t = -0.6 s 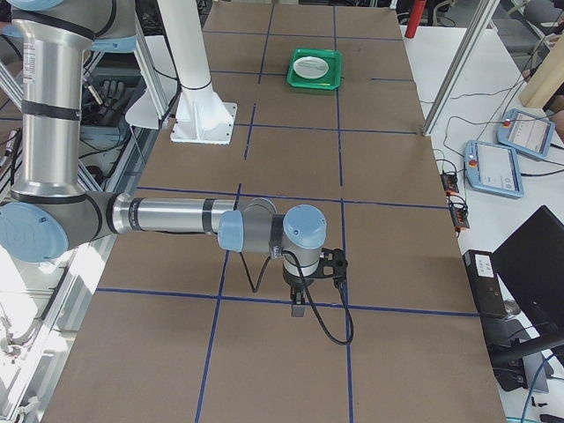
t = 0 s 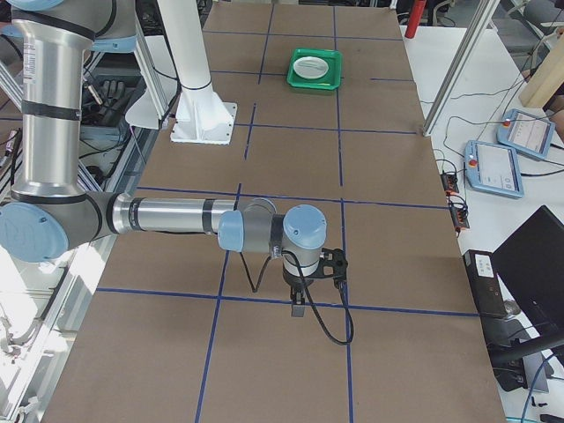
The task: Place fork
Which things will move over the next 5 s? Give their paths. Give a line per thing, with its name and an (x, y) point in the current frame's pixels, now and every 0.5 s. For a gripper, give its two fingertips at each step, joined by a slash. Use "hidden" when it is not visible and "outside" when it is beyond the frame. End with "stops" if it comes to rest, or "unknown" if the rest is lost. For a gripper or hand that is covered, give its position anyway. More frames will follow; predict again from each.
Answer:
pale plastic fork: (311, 67) (311, 67) (311, 67) (311, 67) (311, 67) (311, 67) (311, 67) (311, 67) (312, 64) (313, 56) (315, 54)
right gripper: outside outside (321, 47)/(321, 44) (319, 53)/(319, 50) (314, 64)/(314, 62) (313, 67)/(313, 65) (312, 69)/(312, 67) (312, 69)/(312, 67) (313, 66)/(313, 64) (314, 58)/(314, 56) (315, 56)/(315, 54)

